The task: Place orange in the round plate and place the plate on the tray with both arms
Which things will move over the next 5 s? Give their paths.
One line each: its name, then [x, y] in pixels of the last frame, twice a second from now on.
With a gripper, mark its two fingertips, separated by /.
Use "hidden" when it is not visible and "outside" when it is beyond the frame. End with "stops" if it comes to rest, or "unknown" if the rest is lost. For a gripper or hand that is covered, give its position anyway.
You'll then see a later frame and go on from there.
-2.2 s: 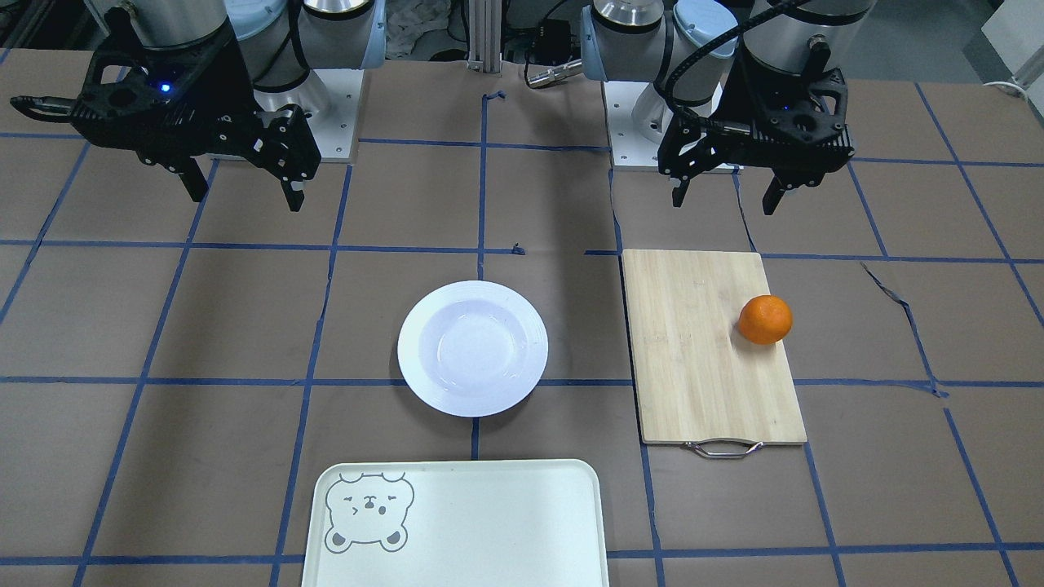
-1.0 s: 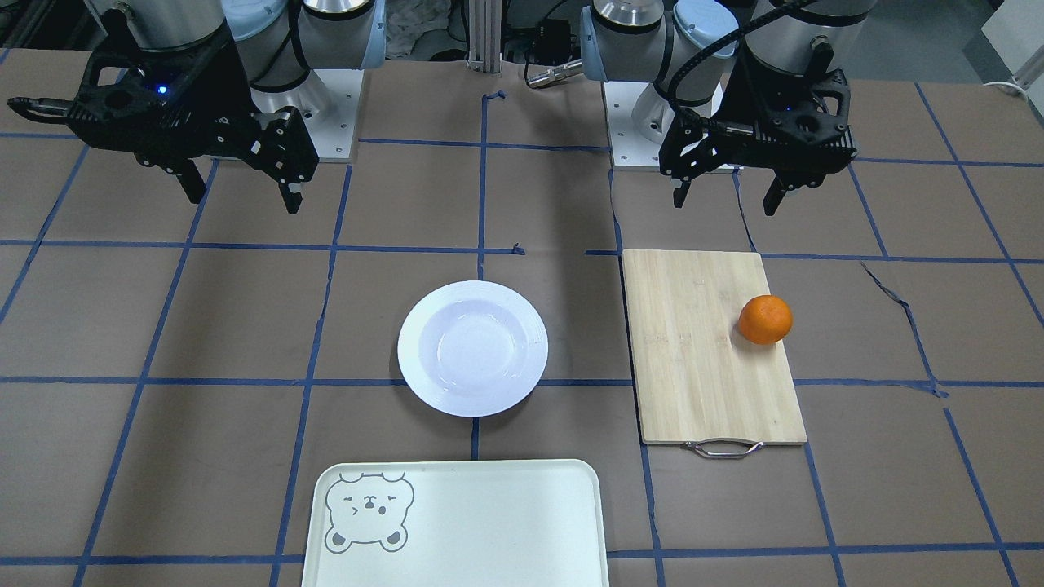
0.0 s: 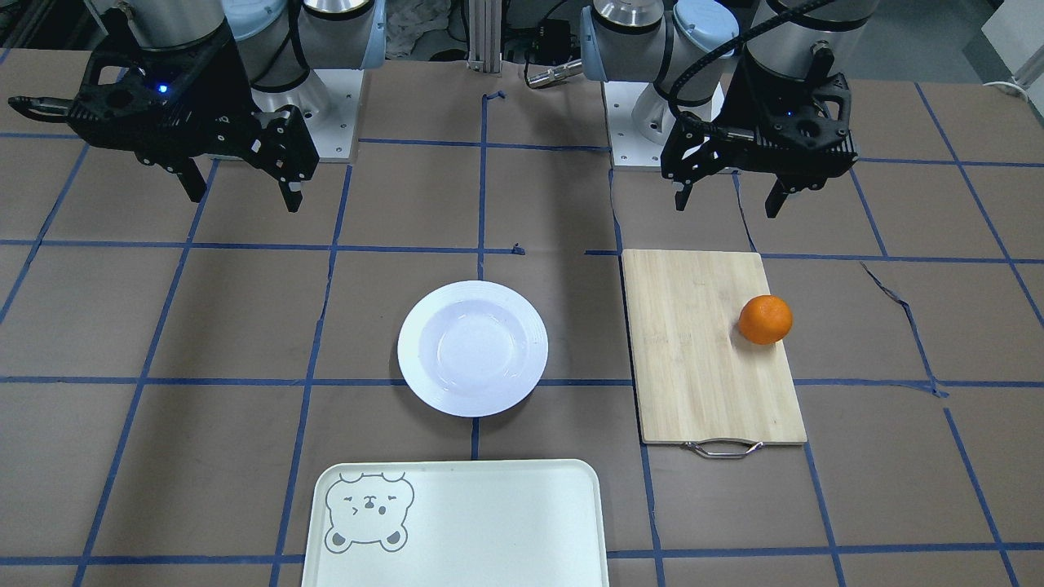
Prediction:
orange: [765, 320] [765, 320] [765, 320] [764, 320] [764, 321] [759, 324] [751, 329] [640, 324] [532, 322] [481, 331] [477, 332]
robot's left gripper: [764, 211]/[683, 205] [766, 222]/[687, 217] [774, 263]/[703, 260] [795, 292]/[733, 289] [796, 307]/[738, 301] [791, 316]/[737, 309] [772, 321]/[729, 315] [670, 307]/[625, 310] [535, 308]/[492, 319] [496, 316]/[449, 330] [533, 323]/[472, 334]
robot's right gripper: [297, 204]/[210, 195] [298, 204]/[211, 195] [297, 204]/[211, 195] [298, 204]/[211, 195] [299, 203]/[211, 195] [299, 203]/[212, 195] [299, 203]/[212, 195] [299, 203]/[212, 195] [300, 203]/[213, 194] [299, 205]/[211, 197] [290, 227]/[205, 218]

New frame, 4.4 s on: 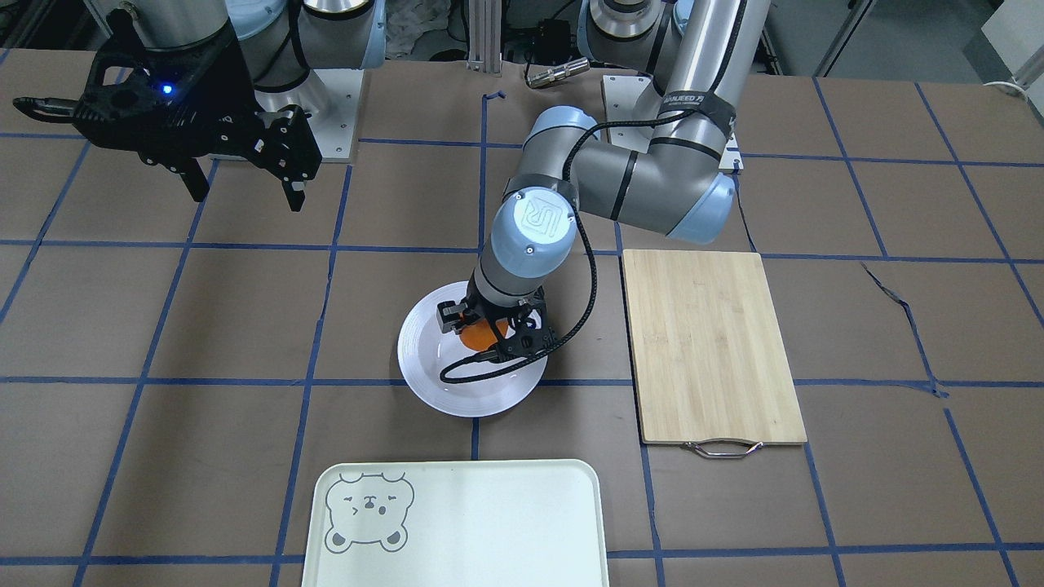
robot's left gripper: [496, 315]/[451, 329] [523, 325]/[464, 337] [612, 281]/[539, 282] [674, 212]/[594, 206] [723, 204]/[642, 199] [733, 199]/[652, 196] stops
robot's right gripper: [298, 204]/[211, 196] [292, 222]/[206, 213] [316, 274]/[241, 267] [380, 329]/[322, 329] [420, 338]/[372, 344] [438, 340]/[394, 347] [442, 339]/[399, 345] [444, 339]/[405, 344] [447, 339]/[422, 343] [438, 341]/[434, 342] [436, 346]/[432, 347]

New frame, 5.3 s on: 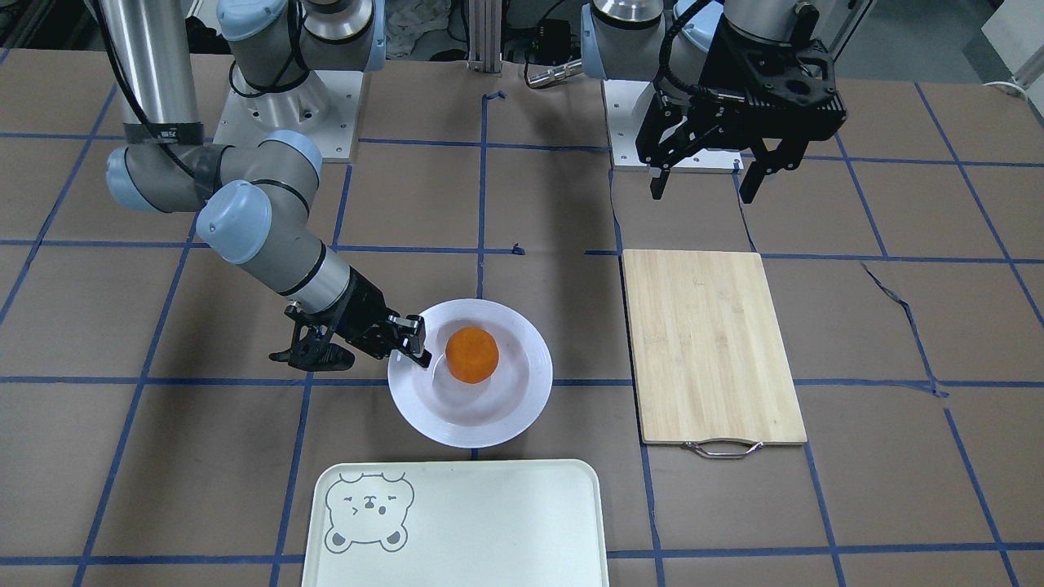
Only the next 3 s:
orange: [471, 354] [468, 456] [470, 535] [483, 571] [459, 577] [443, 575] [445, 576]
white round plate: [470, 373] [463, 470] [461, 537] [468, 548] stops
robot's right gripper: [431, 361]/[427, 362] [419, 448]/[415, 448] [416, 527]/[413, 526] [419, 536]/[401, 528] [365, 533]/[315, 514] [272, 407]/[204, 385] [271, 216]/[185, 197]

